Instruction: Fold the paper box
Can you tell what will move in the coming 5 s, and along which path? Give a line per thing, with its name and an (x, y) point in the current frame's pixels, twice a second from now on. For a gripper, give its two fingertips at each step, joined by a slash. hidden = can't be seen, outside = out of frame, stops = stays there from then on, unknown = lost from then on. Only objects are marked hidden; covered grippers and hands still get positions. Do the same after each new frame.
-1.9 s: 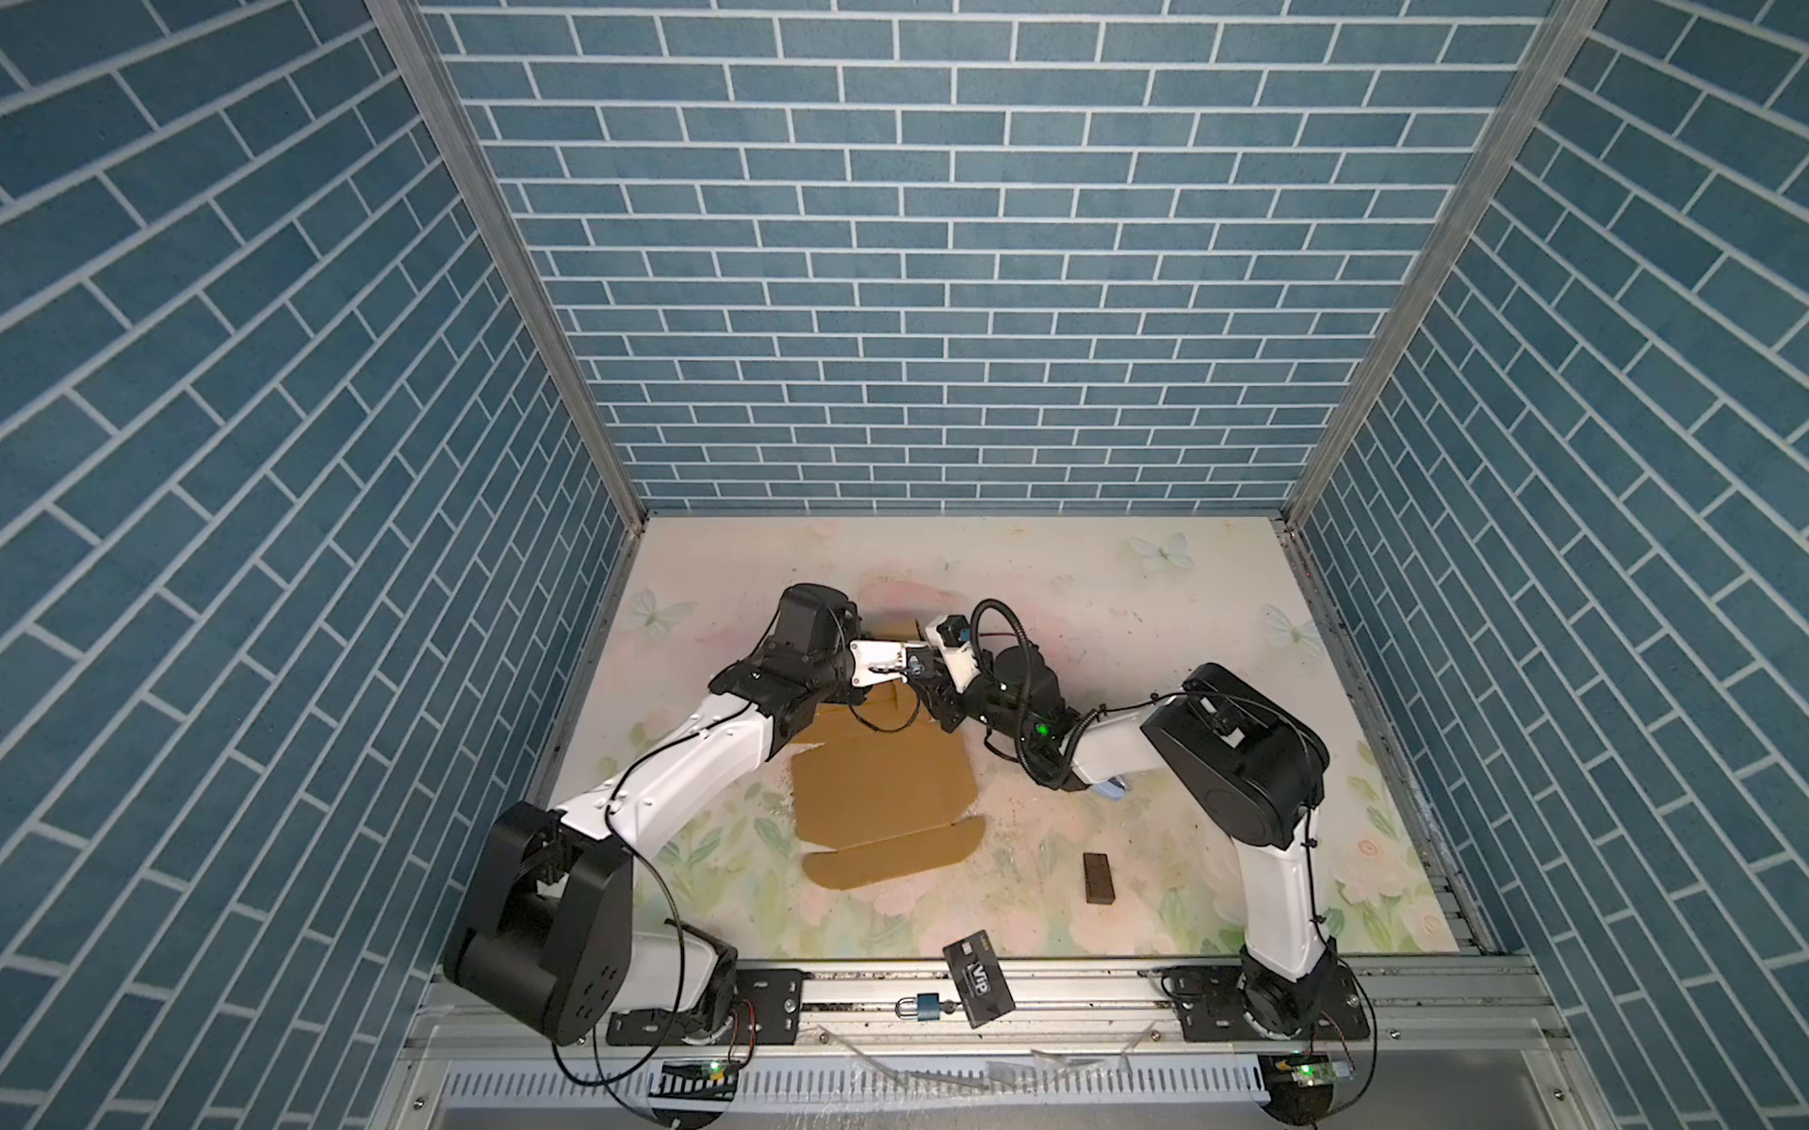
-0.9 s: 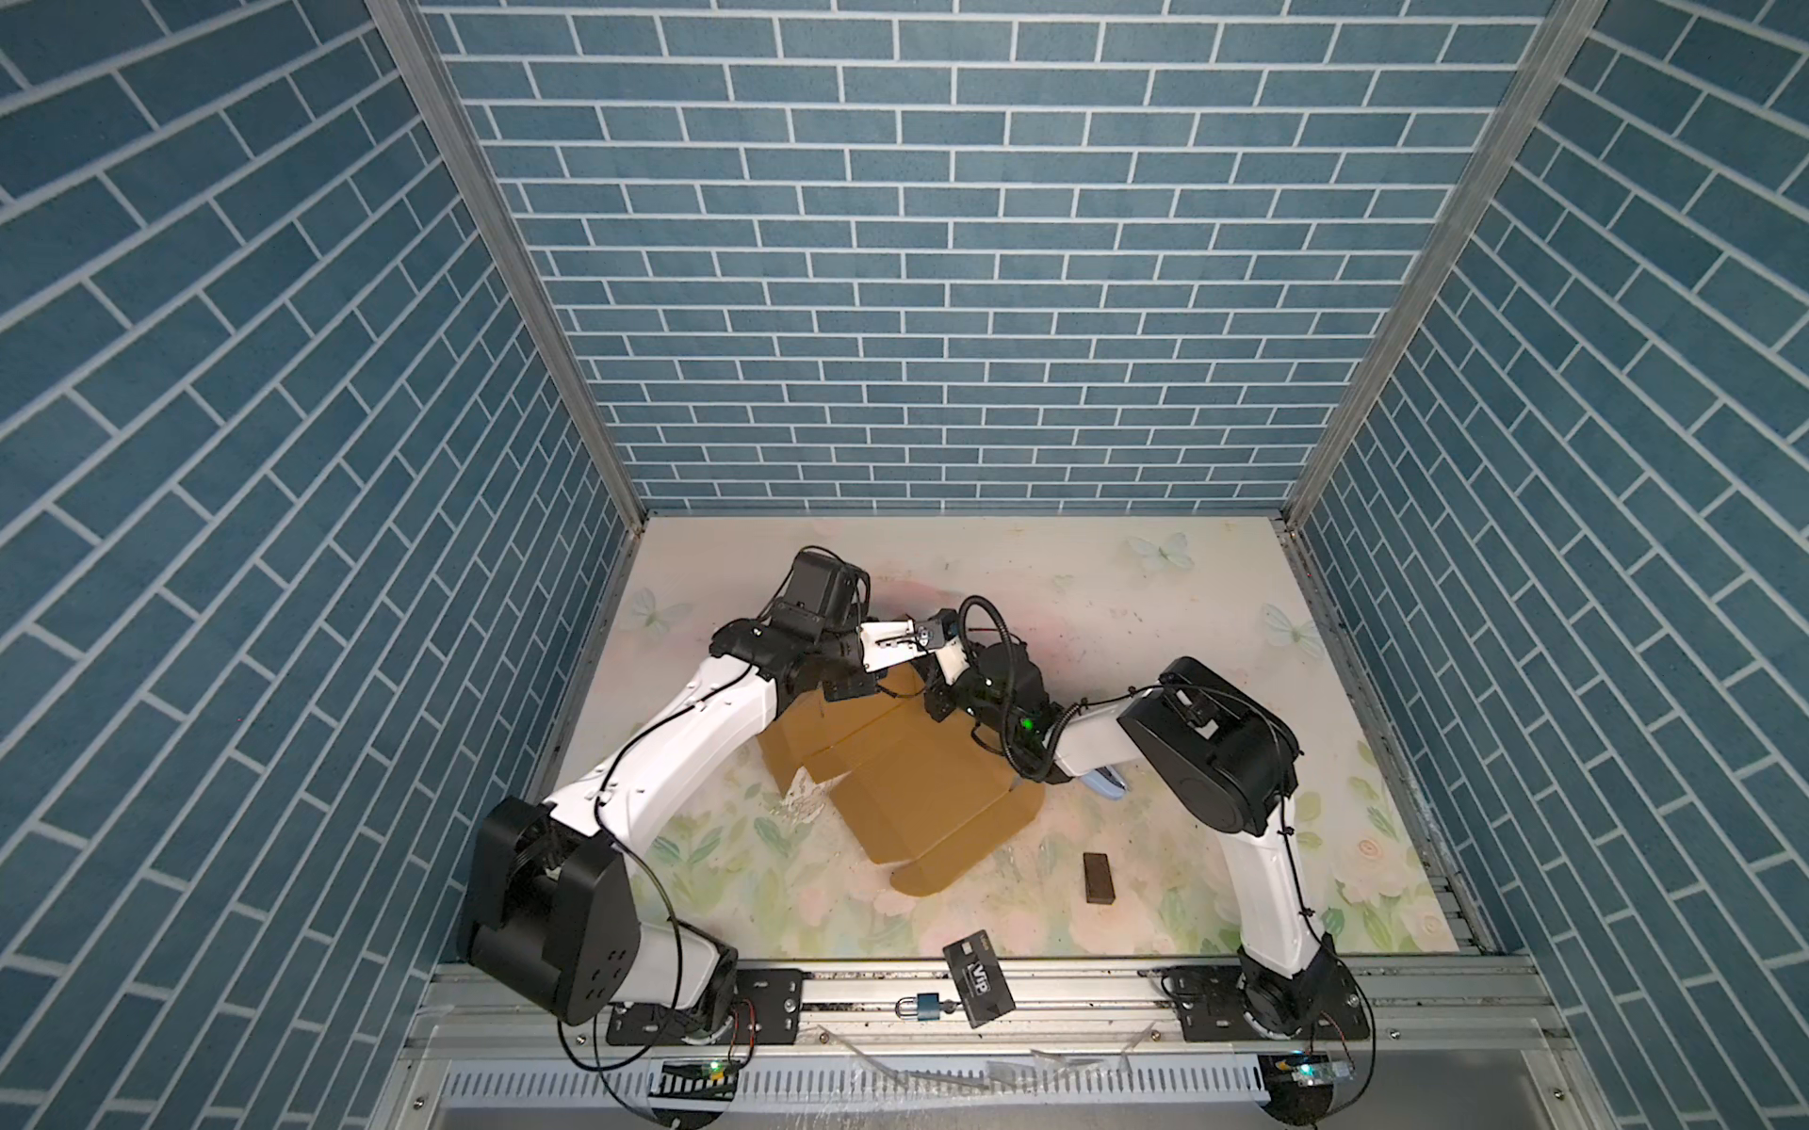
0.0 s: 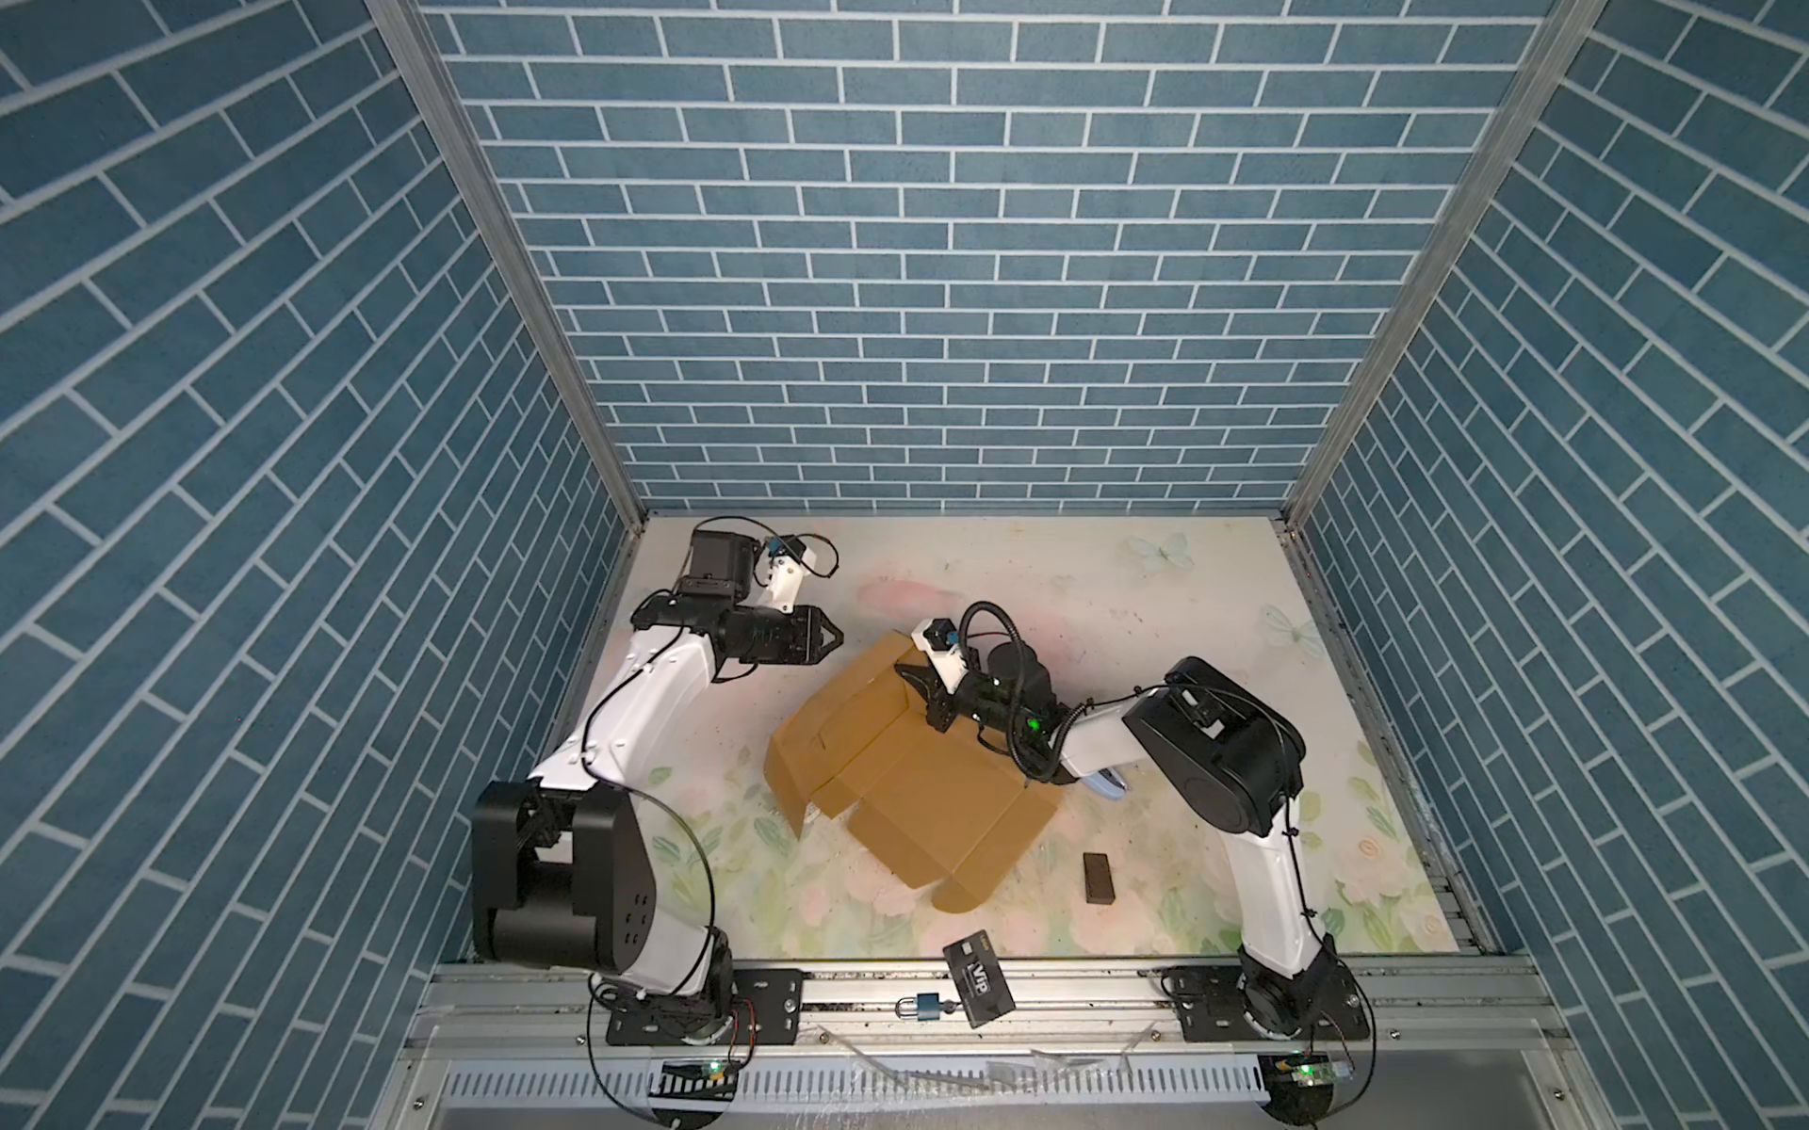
left gripper: (845, 641)/(842, 633) (885, 655)/(882, 647) (893, 658)/(890, 650) stops
right gripper: (893, 670)/(899, 661) (896, 672)/(904, 667) (904, 677)/(912, 671) (913, 681)/(919, 675) (922, 686)/(927, 681) (922, 675)/(927, 670) (924, 669)/(930, 662) (927, 665)/(932, 656) (921, 674)/(929, 668) (920, 688)/(929, 683) (925, 700)/(932, 694)

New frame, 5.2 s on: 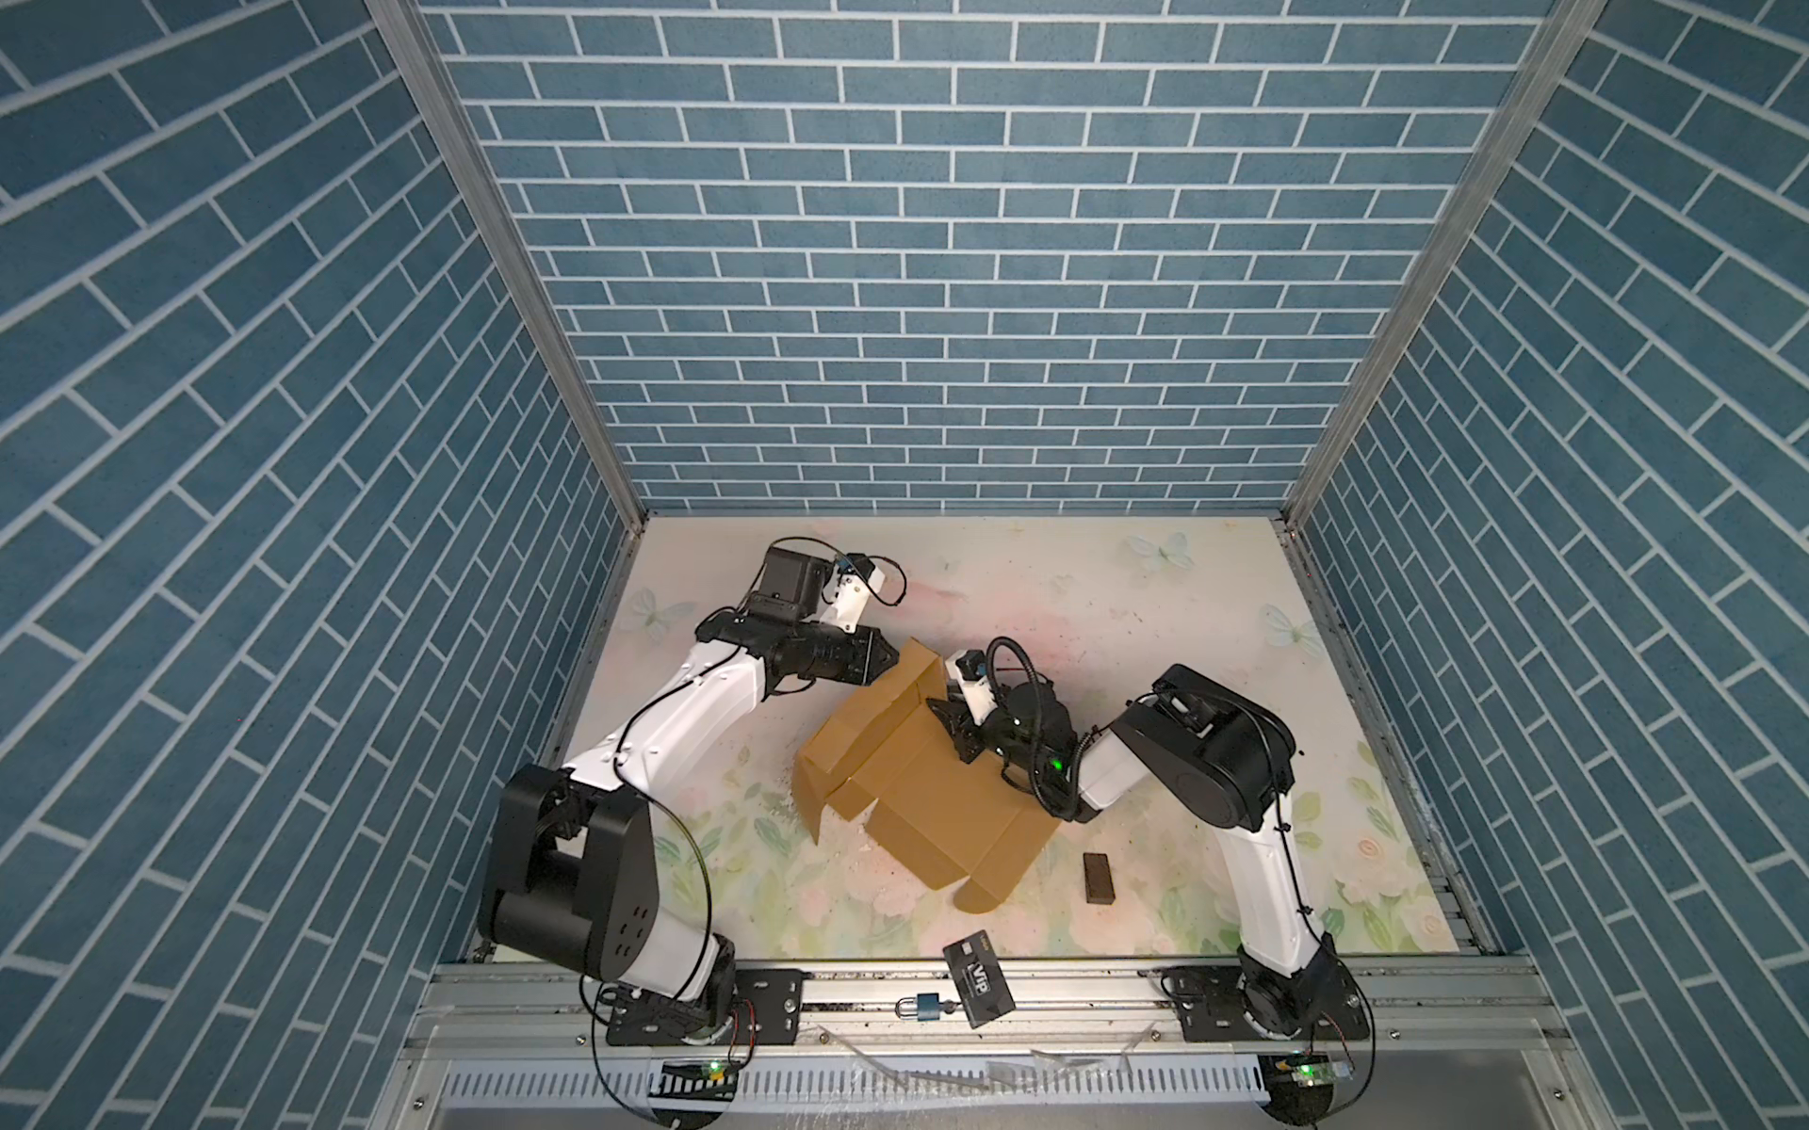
brown cardboard box: (927, 780) (925, 779) (937, 777) (940, 777) (936, 777) (931, 777) (926, 776) (920, 770) (932, 775) (941, 761) (947, 740)
left gripper: (899, 661)/(899, 653) (900, 661)/(900, 653) (902, 661)/(902, 653) (901, 660)/(901, 652) (898, 658)/(897, 648) (896, 655)/(893, 644) (892, 653)/(889, 642) (886, 653)/(883, 644) (867, 644)/(864, 635) (877, 661)/(876, 652) (896, 686)/(896, 675)
right gripper: (927, 703)/(933, 698) (927, 704)/(933, 699) (939, 701)/(947, 695) (978, 690)/(983, 681) (990, 707)/(996, 698) (1002, 724)/(1008, 715) (1012, 736)/(1017, 728) (1012, 730)/(1015, 722) (1028, 722)/(1033, 714) (1041, 688)/(1045, 679) (1052, 647)/(1054, 638)

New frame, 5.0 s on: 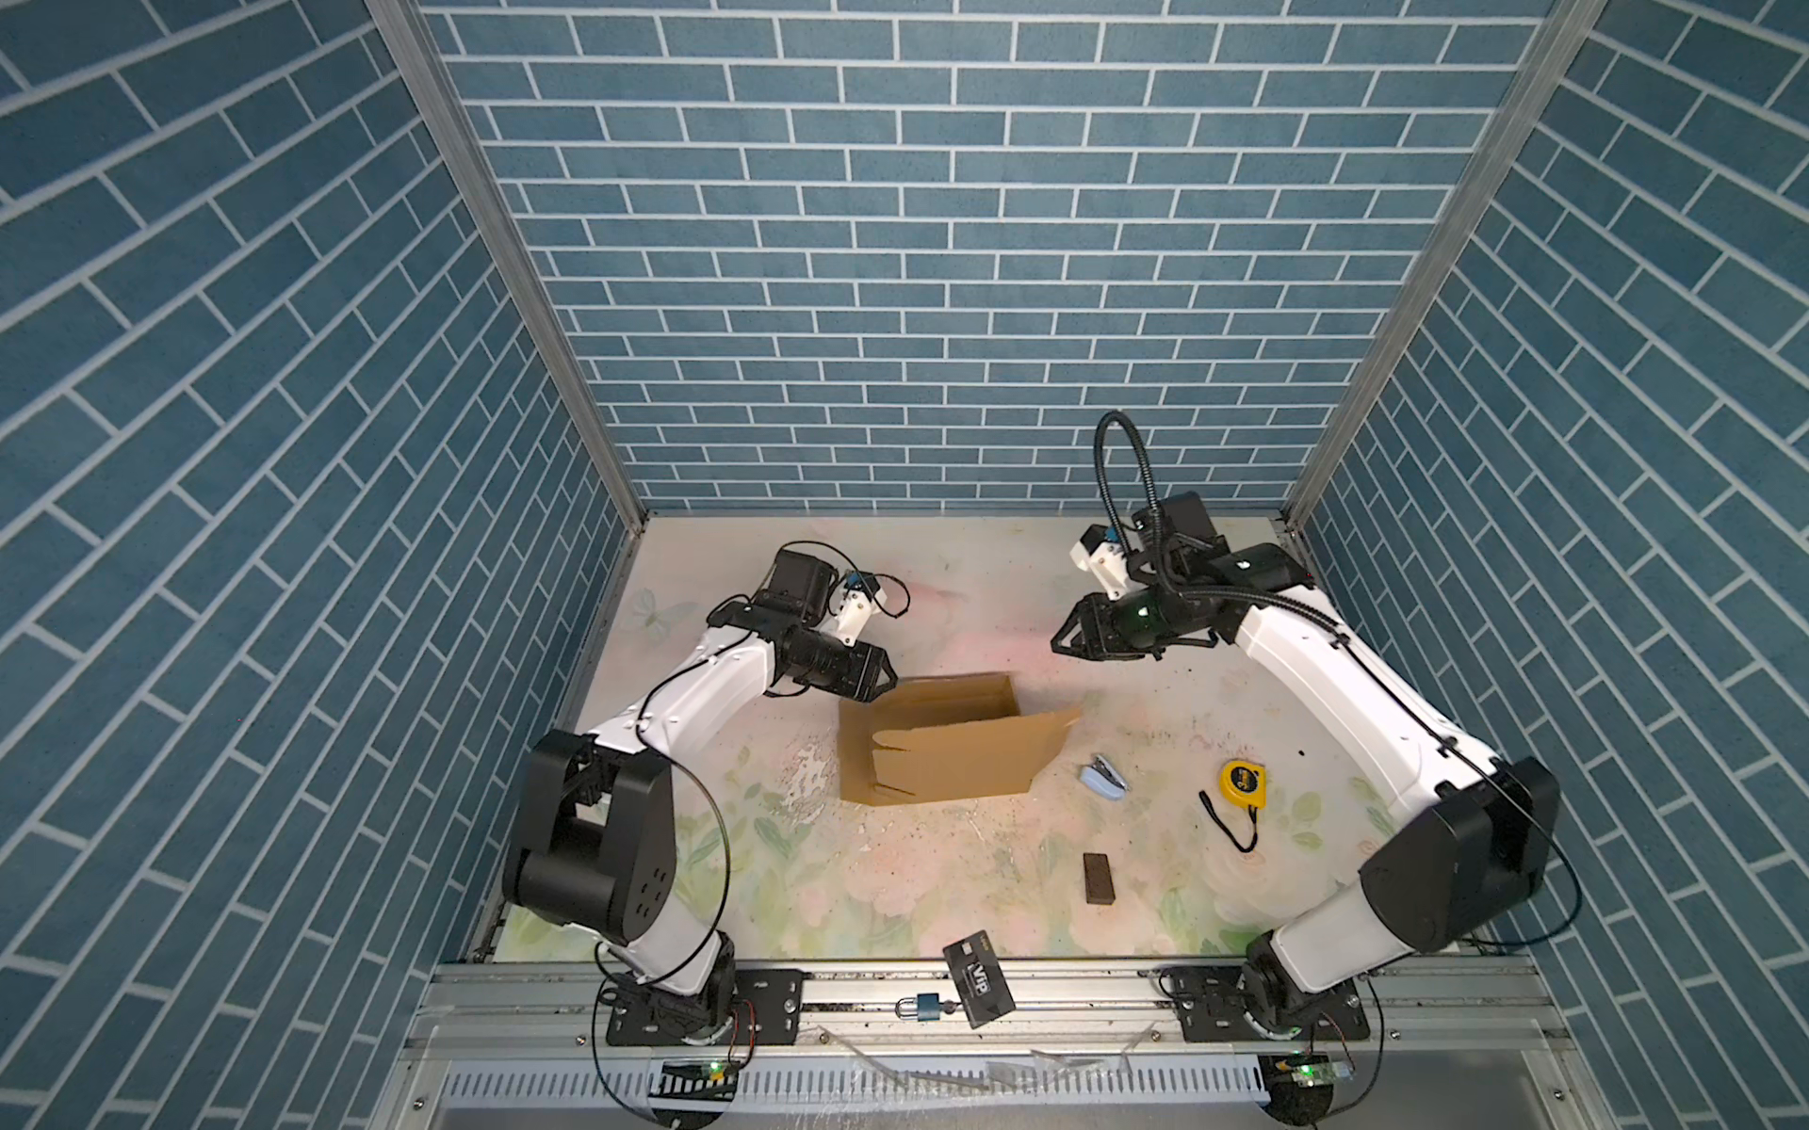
left gripper: (896, 686)/(896, 675) (879, 675)/(881, 667) (854, 658)/(854, 649) (859, 656)/(860, 647) (886, 659)/(889, 649) (907, 666)/(913, 654) (907, 689)/(915, 673) (902, 723)/(921, 689) (897, 712)/(925, 699) (890, 675)/(922, 667) (904, 717)/(941, 703)
right gripper: (1052, 647)/(1054, 638) (1038, 686)/(1042, 678) (947, 792)/(953, 783) (969, 768)/(974, 759) (1002, 724)/(1008, 716) (1030, 686)/(1036, 677) (1035, 670)/(1041, 660) (1015, 619)/(1021, 608) (1028, 639)/(1034, 630) (1068, 729)/(1071, 720) (1026, 695)/(1029, 687)

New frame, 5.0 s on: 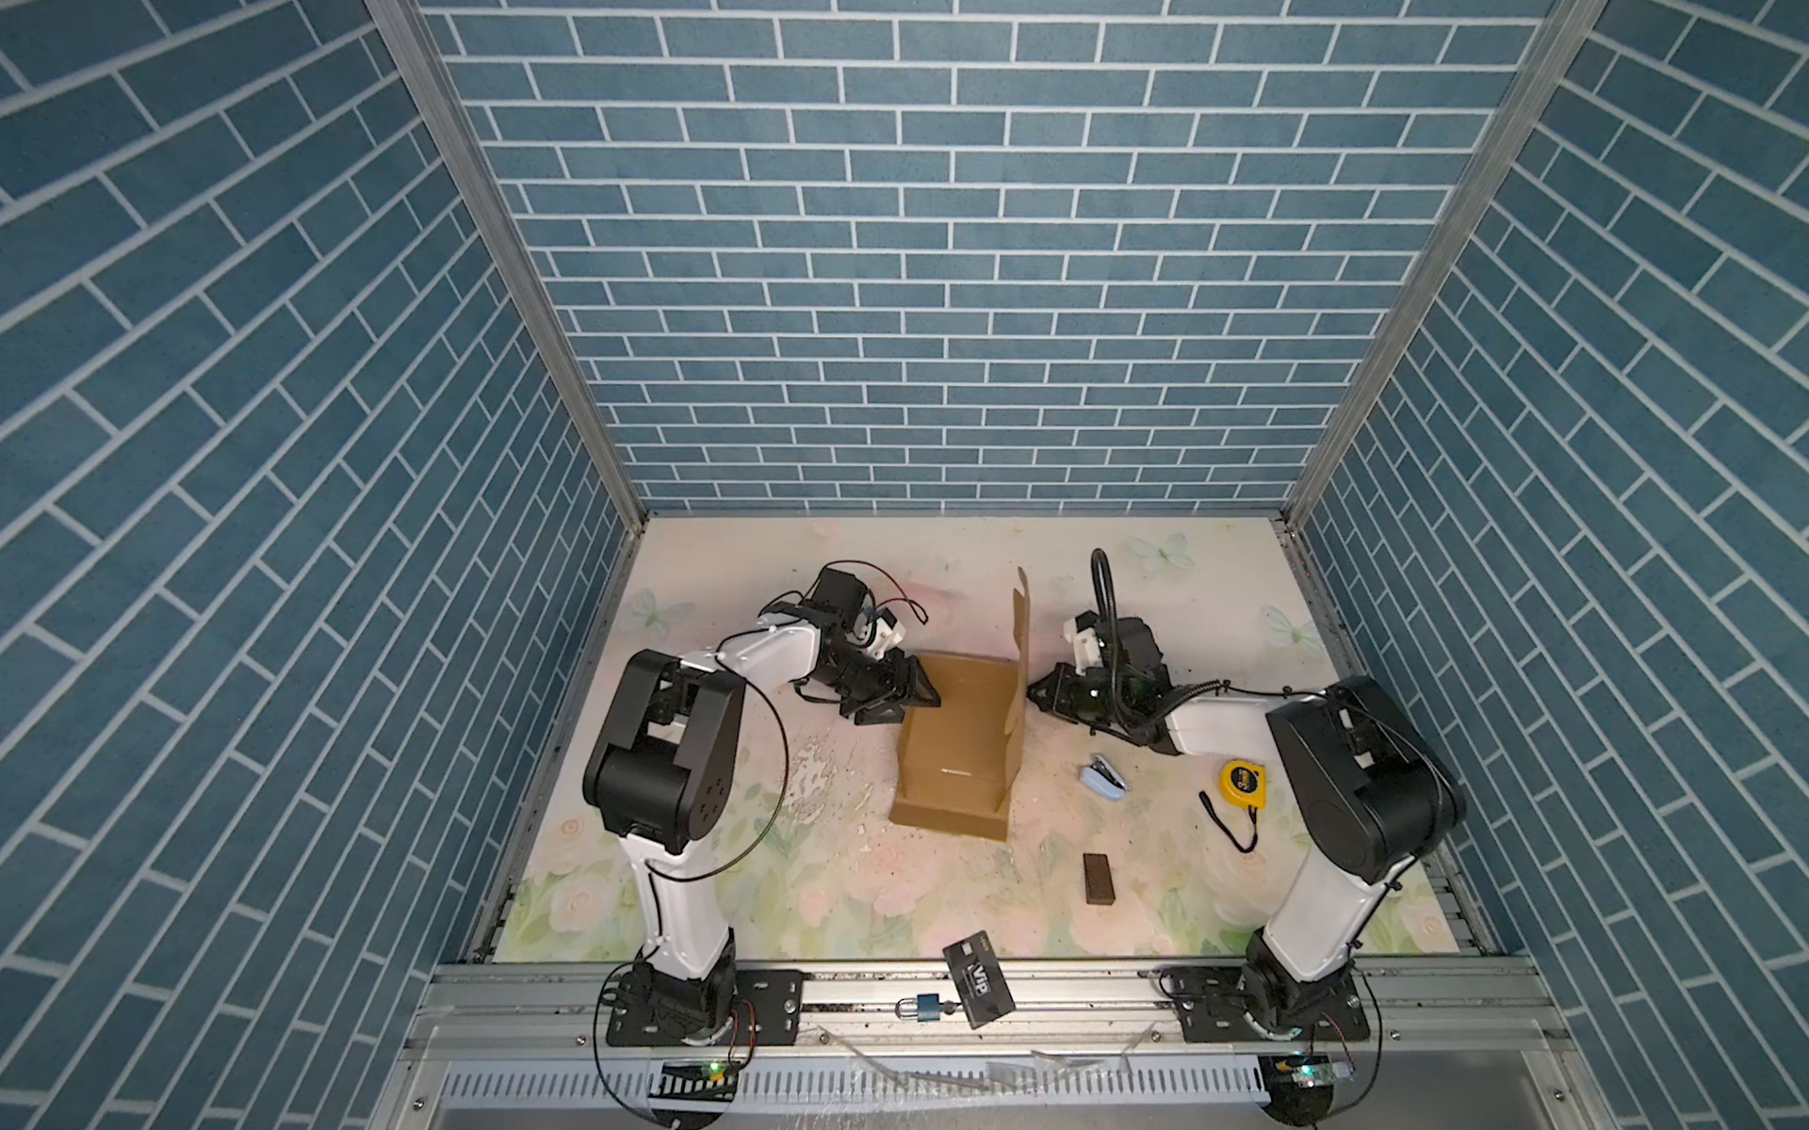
small dark brown block: (1097, 879) (1097, 879) (1097, 879) (1097, 879) (1097, 879) (1097, 879) hidden hidden hidden (1049, 819) hidden
left gripper: (904, 718)/(941, 703) (876, 737)/(910, 715) (881, 698)/(898, 683) (886, 681)/(893, 670) (890, 706)/(899, 695) (887, 720)/(899, 709) (873, 718)/(882, 703) (876, 695)/(885, 678) (860, 683)/(868, 665) (842, 665)/(850, 646) (856, 653)/(862, 641)
right gripper: (1026, 695)/(1029, 686) (1018, 633)/(1020, 621) (1012, 628)/(1017, 618) (1026, 650)/(1032, 641) (1077, 726)/(1083, 715) (1077, 825)/(1080, 808) (1071, 879)/(1077, 856) (1083, 896)/(1085, 862) (1068, 868)/(1073, 840) (1037, 827)/(1046, 800) (989, 780)/(1001, 760)

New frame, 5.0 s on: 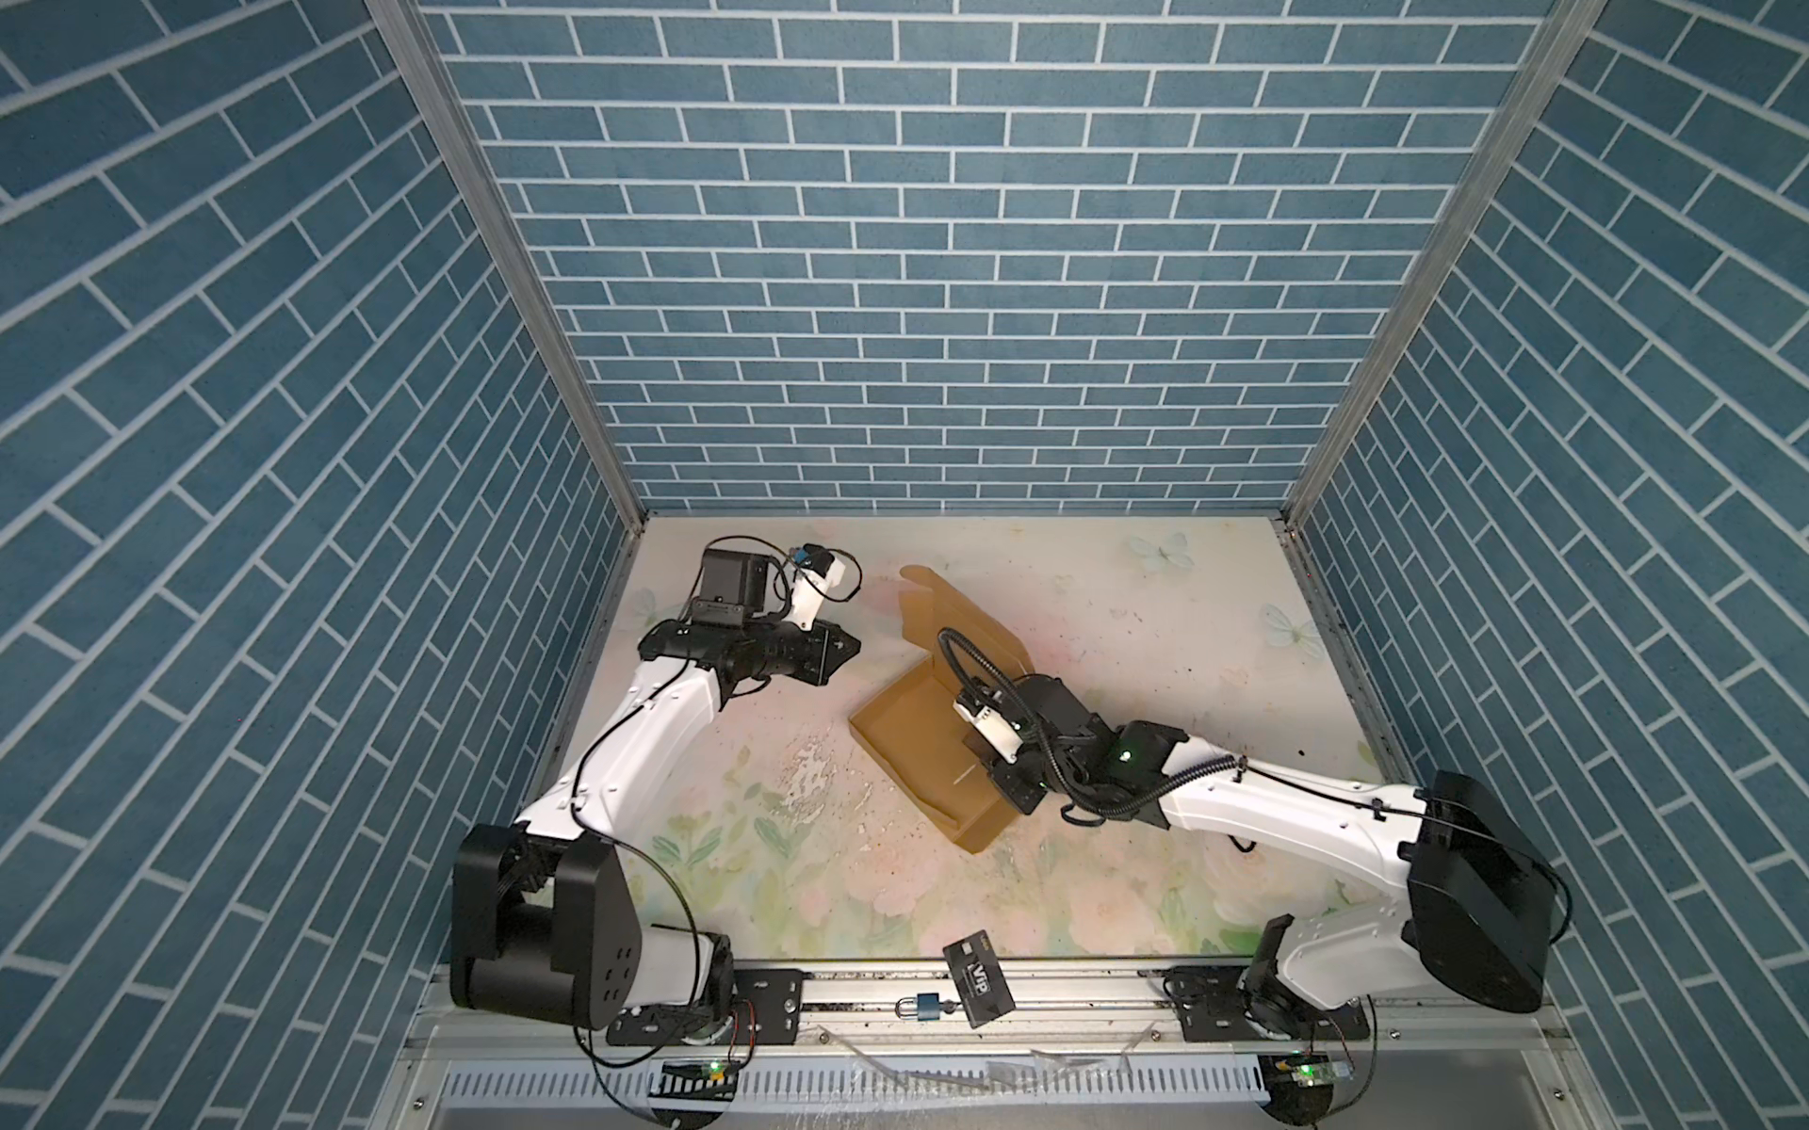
brown cardboard box: (953, 715) (953, 715) (953, 715) (953, 715) (953, 715) (953, 714) (954, 712) (955, 709) (969, 684) (978, 672) (978, 672)
small dark brown block: hidden hidden hidden hidden (939, 763) (939, 762) (939, 761) (939, 760) (961, 744) (978, 732) (978, 732)
left gripper: (856, 653)/(862, 641) (916, 709)/(922, 698) (922, 720)/(927, 709) (916, 722)/(922, 710) (906, 722)/(912, 710) stops
right gripper: (989, 780)/(1001, 760) (950, 757)/(961, 740) (927, 737)/(939, 720) (924, 735)/(940, 721) (932, 739)/(953, 726) (969, 744)/(983, 735) (998, 733)/(1007, 722) (1026, 723)/(1032, 709) (1022, 648)/(1029, 638) (1034, 647)/(1040, 638) (1052, 680)/(1055, 672)

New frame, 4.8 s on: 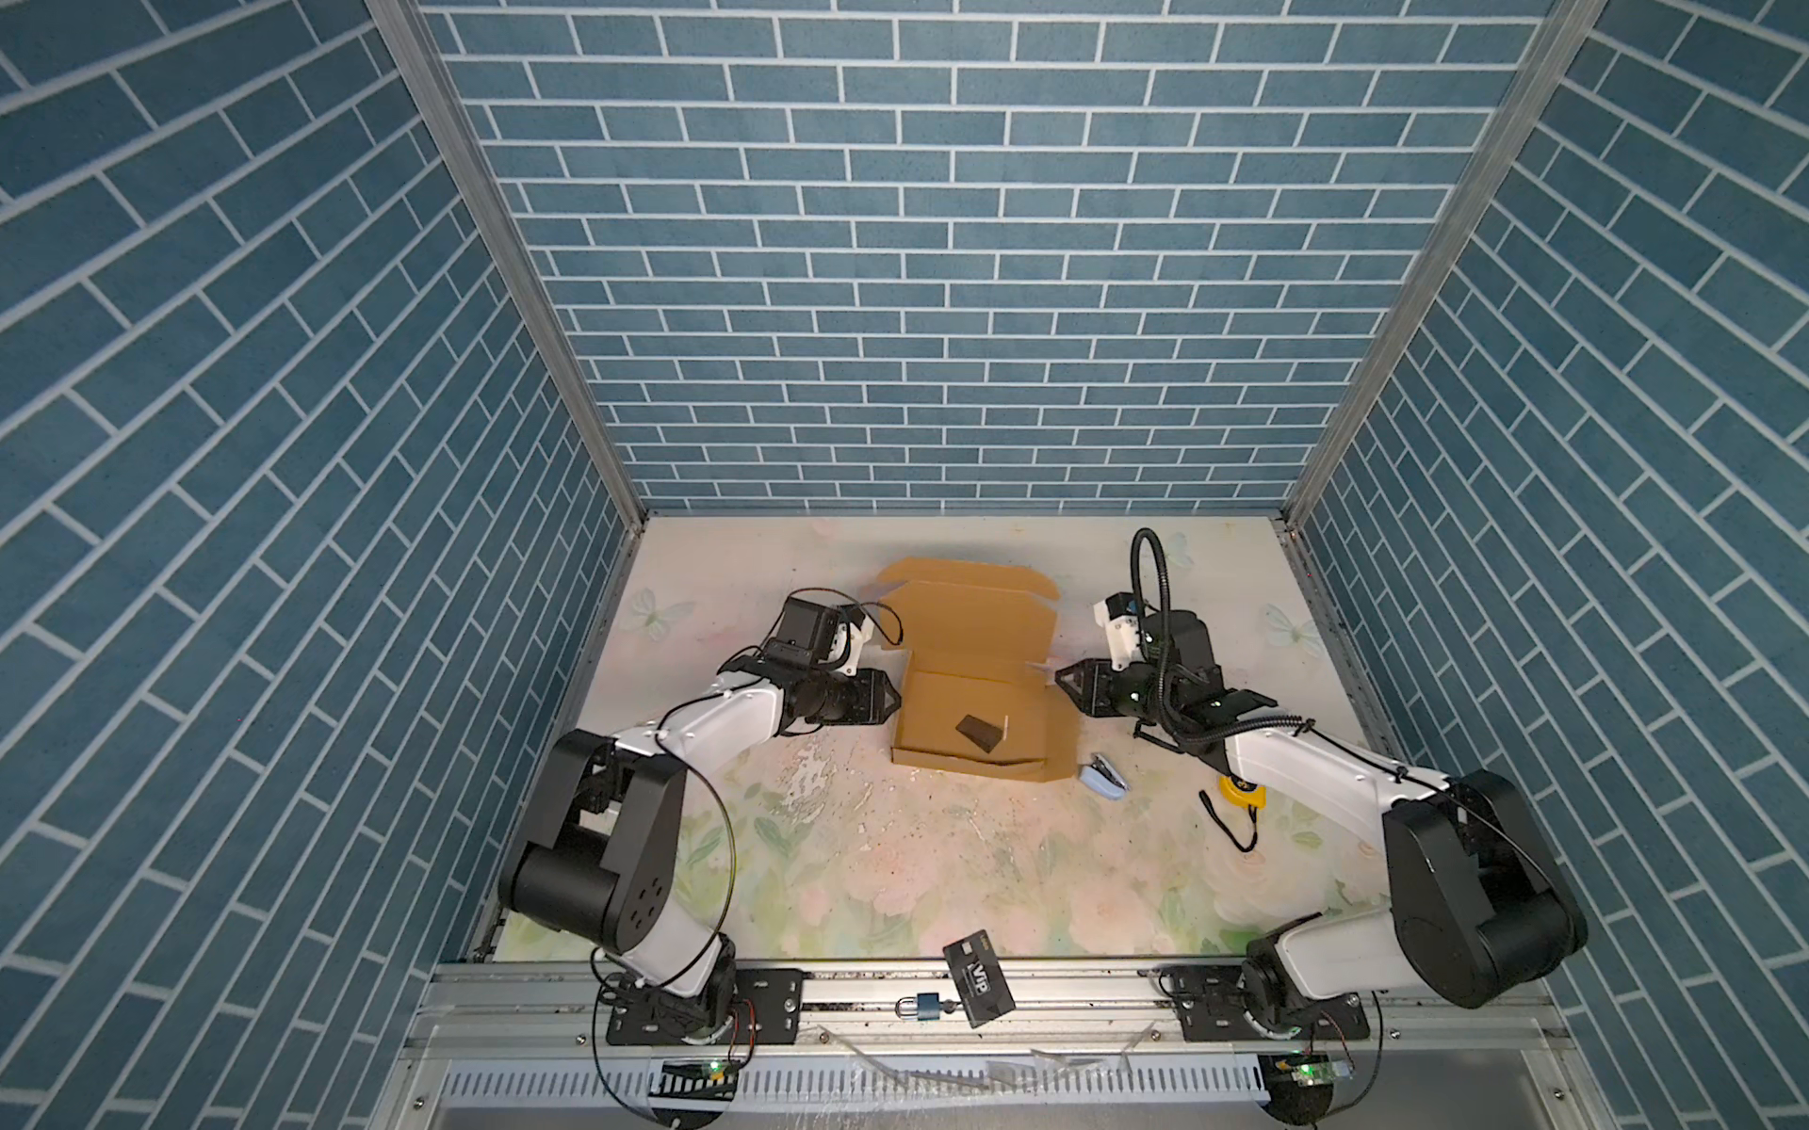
right gripper: (1054, 681)/(1057, 672) (1048, 680)/(1051, 671) (1041, 679)/(1044, 670) (1035, 678)/(1037, 670) (1021, 676)/(1024, 668) (1012, 675)/(1015, 667) (1035, 678)/(1037, 670) (1041, 749)/(1043, 740) (1033, 774)/(1036, 765) (1015, 768)/(1020, 760) (998, 763)/(1003, 754)

